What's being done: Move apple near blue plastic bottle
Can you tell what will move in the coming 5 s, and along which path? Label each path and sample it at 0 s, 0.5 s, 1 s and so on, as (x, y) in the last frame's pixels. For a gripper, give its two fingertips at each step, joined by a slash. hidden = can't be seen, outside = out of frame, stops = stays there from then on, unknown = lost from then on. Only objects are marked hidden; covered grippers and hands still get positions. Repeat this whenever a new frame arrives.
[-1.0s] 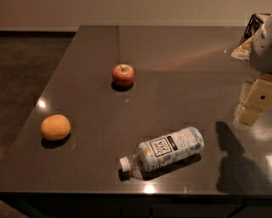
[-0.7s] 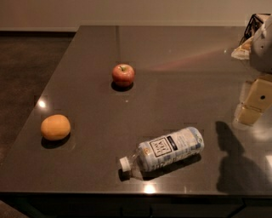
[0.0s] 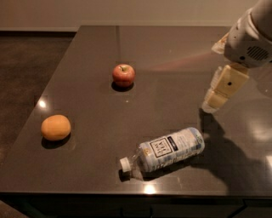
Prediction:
red apple: (123, 75) (123, 75) (123, 75) (123, 75) (123, 75) (123, 75) (123, 75) (123, 75) (127, 72) (142, 73) (159, 77)
robot gripper: (207, 110)/(213, 49) (178, 95)/(191, 45) (157, 86)/(173, 45) (139, 86)/(155, 50) (128, 87)/(142, 54) (122, 88)/(135, 58) (119, 89)/(129, 62) (119, 85)/(126, 64) (124, 82)/(130, 63) (140, 84)/(143, 63) (159, 89)/(157, 65)

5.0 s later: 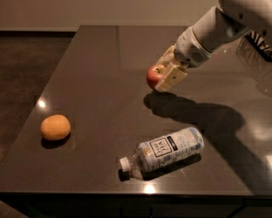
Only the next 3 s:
red apple: (159, 77) (168, 86) (175, 96) (172, 104) (166, 108) (161, 106) (156, 104)
robot gripper: (159, 89)/(157, 65) (172, 98)/(163, 73) (181, 109)/(167, 82) (181, 118)/(162, 91) (175, 120)/(155, 95) (170, 118)/(149, 93) (166, 115)/(145, 91)

